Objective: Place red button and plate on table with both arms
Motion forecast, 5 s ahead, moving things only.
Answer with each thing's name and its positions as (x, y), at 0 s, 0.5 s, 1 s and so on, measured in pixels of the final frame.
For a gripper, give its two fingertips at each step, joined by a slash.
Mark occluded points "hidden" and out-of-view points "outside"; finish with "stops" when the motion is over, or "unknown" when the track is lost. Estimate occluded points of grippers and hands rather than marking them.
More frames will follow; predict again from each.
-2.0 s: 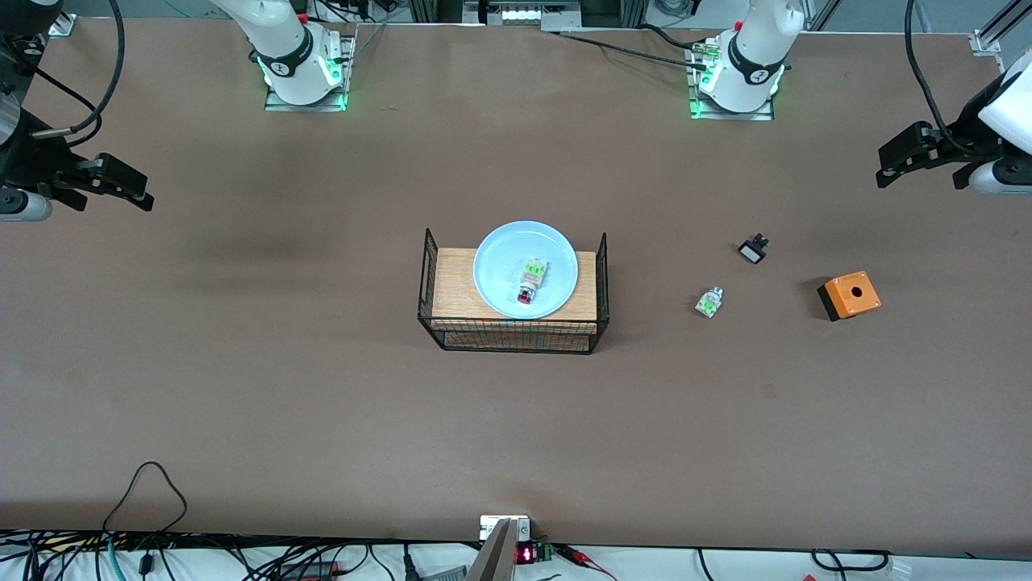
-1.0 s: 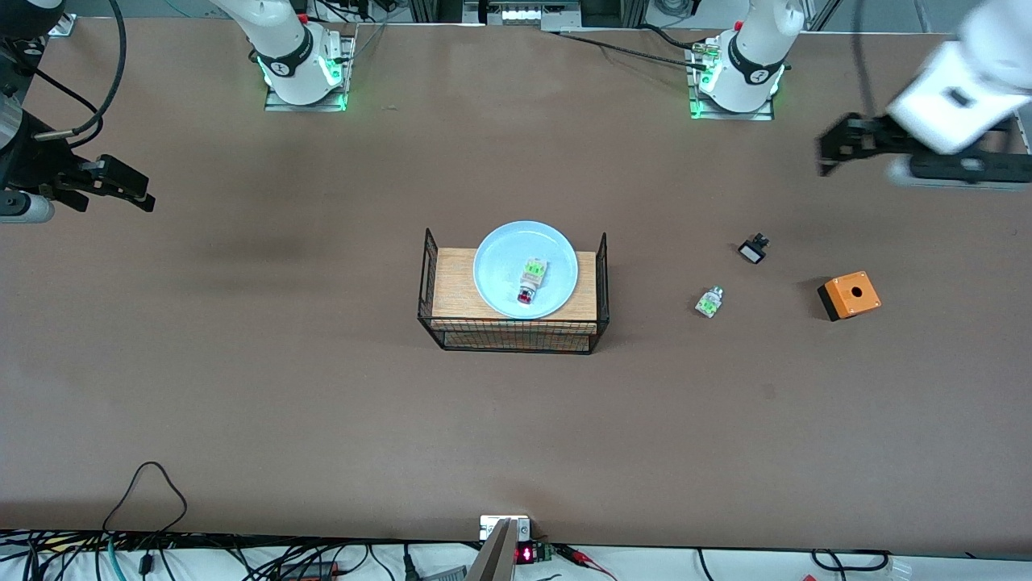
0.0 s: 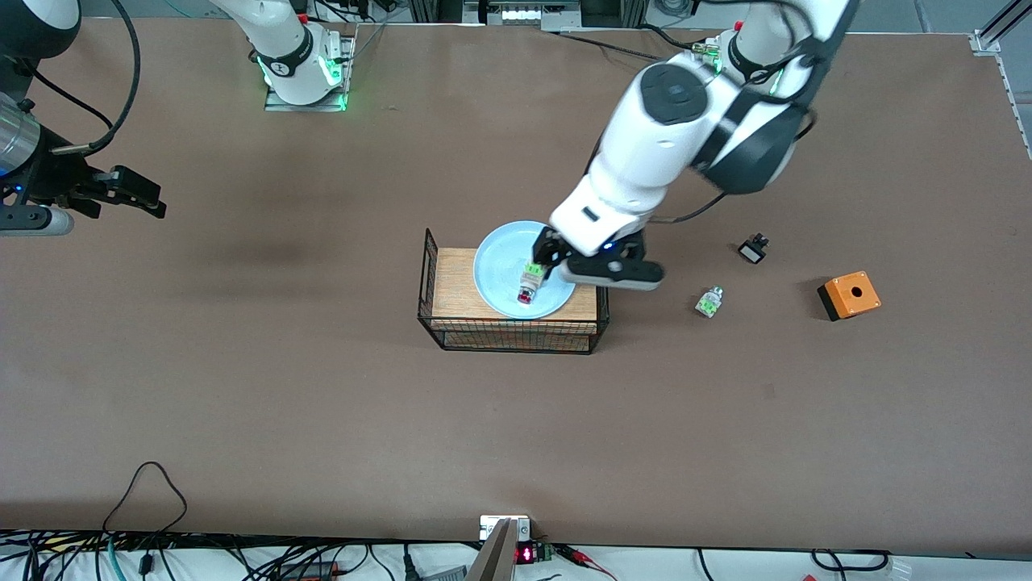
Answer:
red button with white-green body: (531, 281) (531, 281) (530, 281) (527, 283) (545, 272) (628, 272) (705, 302) hidden hidden hidden hidden
robot's left gripper: (547, 273)/(602, 278) (510, 285)/(561, 296) (504, 283)/(552, 294) (509, 275)/(538, 282) (526, 268)/(548, 272) (616, 256)/(641, 258) (708, 293)/(733, 299) (749, 318)/(772, 325) (749, 348)/(768, 357) (730, 341)/(747, 350) (734, 340)/(777, 361)
robot's right gripper: (100, 212)/(160, 212) (103, 213)/(163, 212) (103, 212)/(163, 212) (113, 212)/(172, 214) (147, 198)/(202, 210) (253, 171)/(298, 199) (385, 179)/(422, 214) (444, 211)/(473, 250) (475, 229)/(501, 266) stops

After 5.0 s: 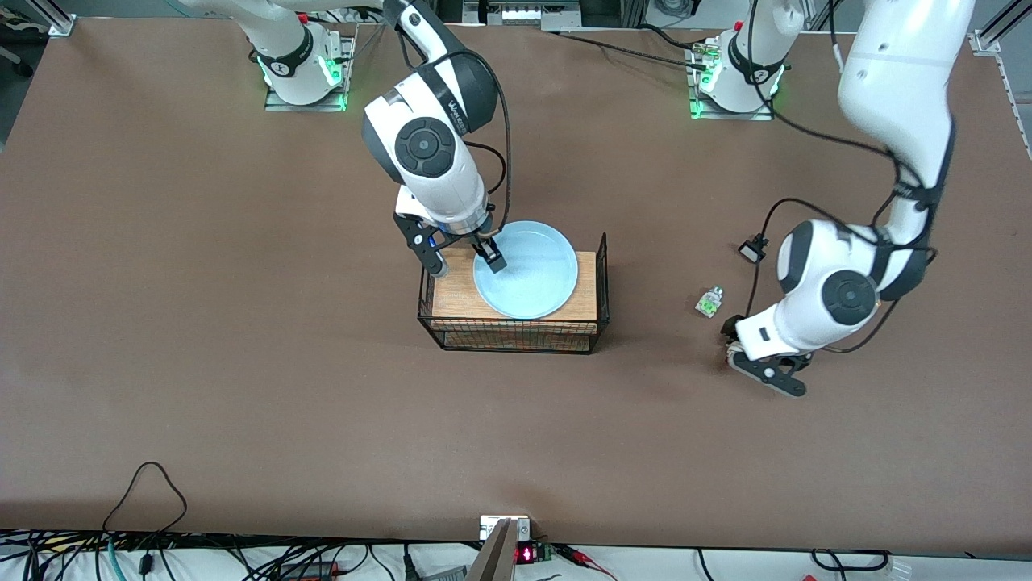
light blue plate: (526, 270) (526, 270) (527, 271) (528, 268) (529, 265) (487, 251) (323, 264) (257, 257) (269, 250) (272, 253) (275, 256)
robot's left gripper: (731, 341)/(772, 362) (784, 296)/(836, 318) (799, 271)/(860, 281) (836, 258)/(903, 264) (873, 248)/(941, 250) (878, 248)/(945, 248) (886, 239)/(954, 250) (890, 220)/(959, 226) (892, 215)/(956, 215) (866, 214)/(930, 216) (865, 214)/(930, 216)
robot's right gripper: (471, 230)/(494, 264) (476, 234)/(494, 260) (484, 243)/(490, 250) (489, 244)/(490, 245) (496, 223)/(497, 224) (446, 209)/(447, 209) (263, 240)/(265, 240) (198, 248)/(199, 249) (220, 251)/(221, 251) (220, 257)/(221, 256) (215, 265)/(232, 262)

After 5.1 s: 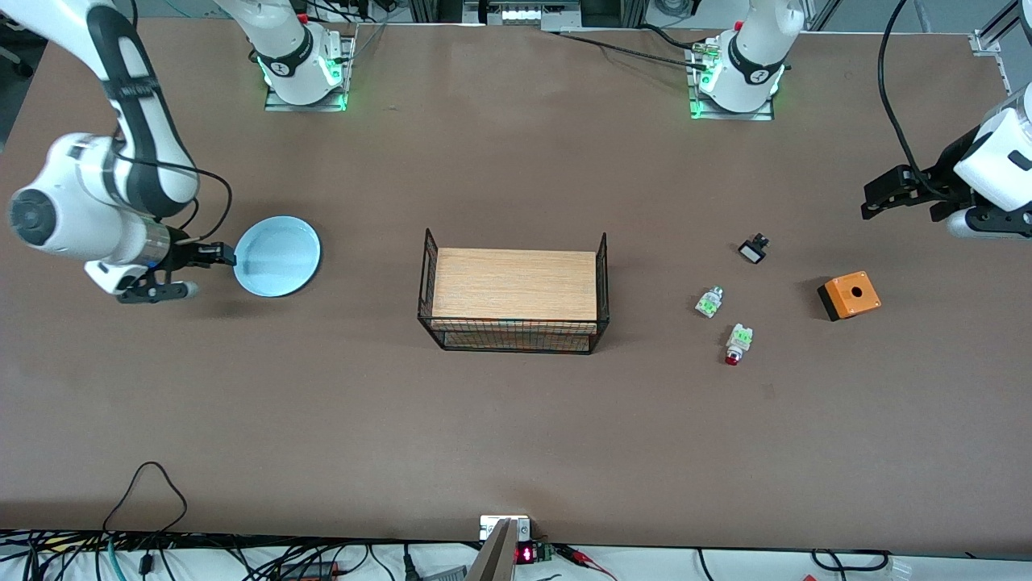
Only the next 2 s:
robot's right gripper: (208, 263)/(231, 261) (178, 249)/(227, 258) (85, 239)/(143, 252) (61, 221)/(123, 226) (63, 200)/(125, 203)

